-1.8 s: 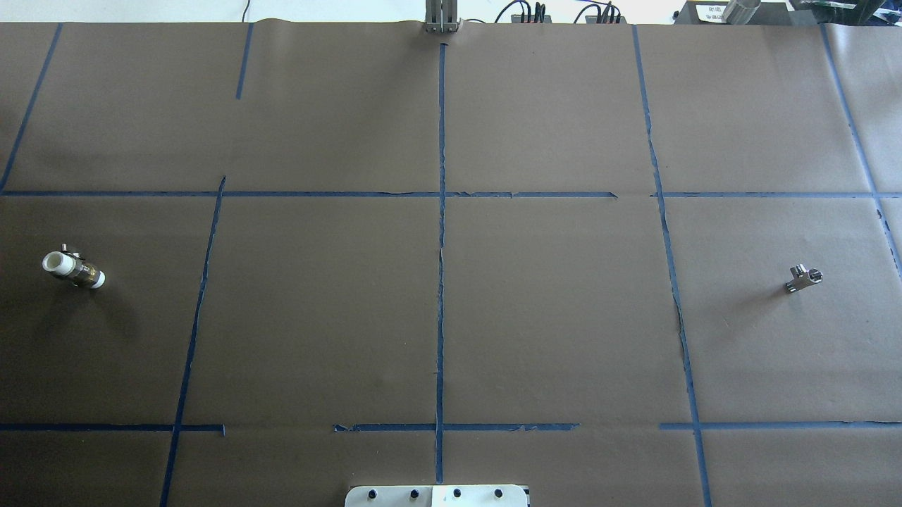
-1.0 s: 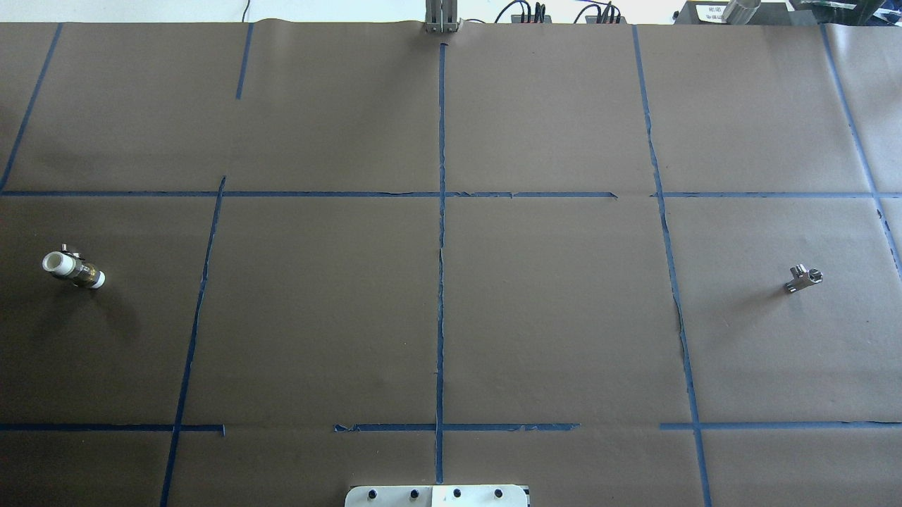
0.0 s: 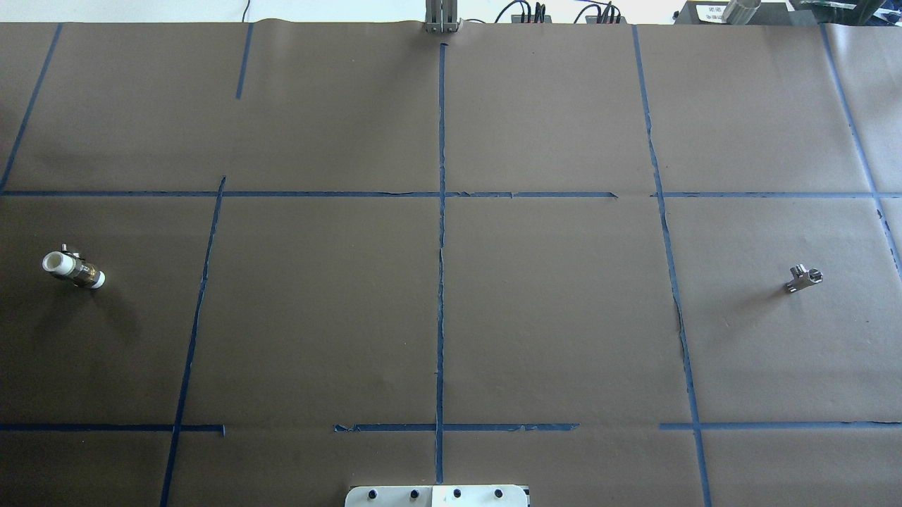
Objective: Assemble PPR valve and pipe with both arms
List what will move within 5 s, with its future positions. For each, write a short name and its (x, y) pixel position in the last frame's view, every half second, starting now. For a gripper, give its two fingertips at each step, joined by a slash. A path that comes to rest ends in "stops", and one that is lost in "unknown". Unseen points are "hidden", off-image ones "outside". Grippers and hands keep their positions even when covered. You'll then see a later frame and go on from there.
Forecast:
white PPR valve with brass body: (75, 269) (75, 269) (75, 269) (75, 269) (77, 268) (93, 258) (158, 243) (259, 257) (361, 271) (429, 283) (431, 289)
robot's left gripper: outside (15, 242)/(69, 245) (34, 255)/(87, 258) (38, 259)/(89, 262) (56, 263)/(78, 264) (66, 253)/(86, 254) (152, 226)/(174, 223) (300, 250)/(322, 245) (396, 262)/(417, 256) (422, 277)/(443, 271) (423, 281)/(445, 275)

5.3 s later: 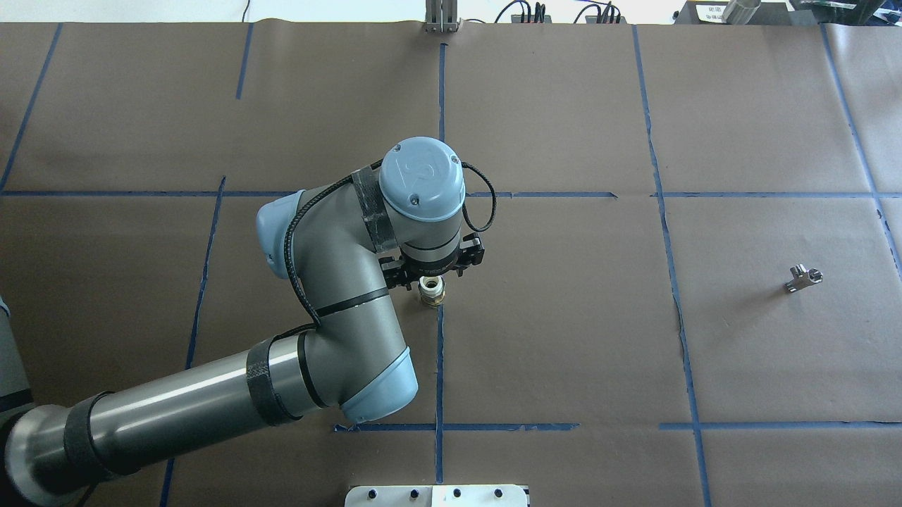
robot's left gripper: (416, 282)/(454, 271) (382, 266)/(441, 257) (241, 216)/(300, 225) (25, 151)/(78, 176) outside outside outside outside stops
robot's right gripper: outside outside outside outside (852, 200)/outside (797, 208)/(855, 214) (810, 238)/(867, 243) (812, 262)/(868, 271) (777, 266)/(832, 274) (775, 276)/(828, 282) (781, 279)/(818, 283)

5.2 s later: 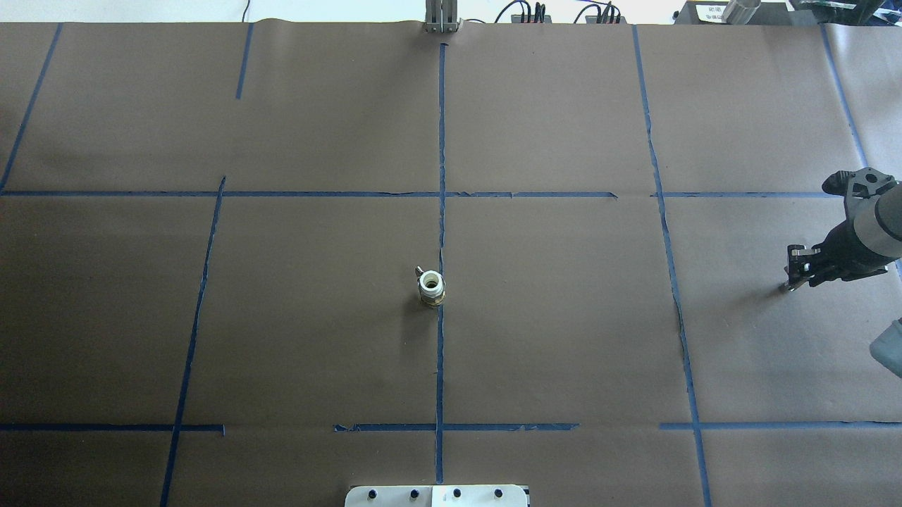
small metal tee pipe fitting: (803, 279) (788, 258) (724, 206) (647, 198) (561, 205) (473, 212) (437, 230) (426, 255) (423, 266) (424, 270) (426, 275)
robot's right gripper: (787, 280)/(811, 283) (773, 261)/(790, 263) (711, 207)/(729, 211) (637, 192)/(655, 199) (554, 203)/(570, 213) (460, 207)/(472, 220) (423, 229)/(434, 242) (419, 251)/(429, 264) (420, 254)/(431, 268) (421, 261)/(432, 274) (424, 270)/(435, 283)

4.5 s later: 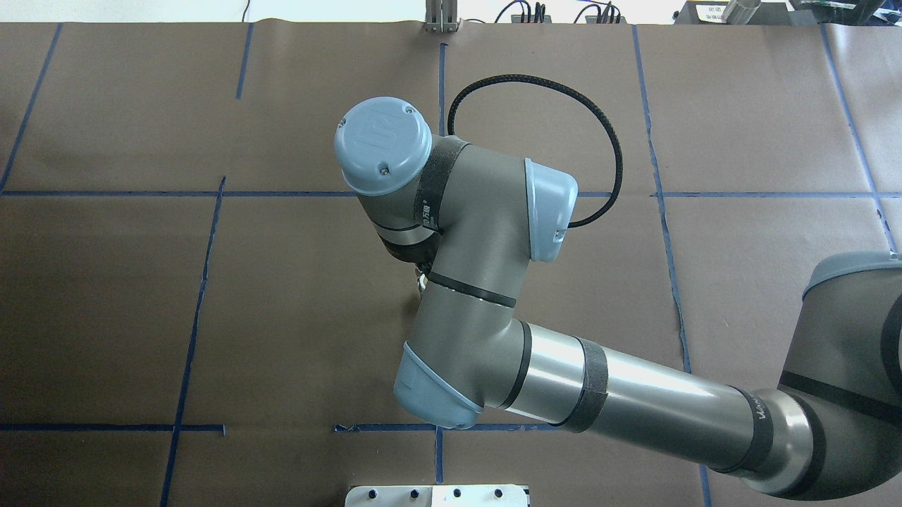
robot's right gripper: (421, 261)/(432, 274) (424, 270)/(435, 283) (422, 271)/(434, 284) (425, 276)/(436, 288) (425, 279)/(438, 293) (415, 267)/(449, 302) (417, 237)/(462, 274) (514, 161)/(571, 184) (730, 117)/(795, 118) outside outside

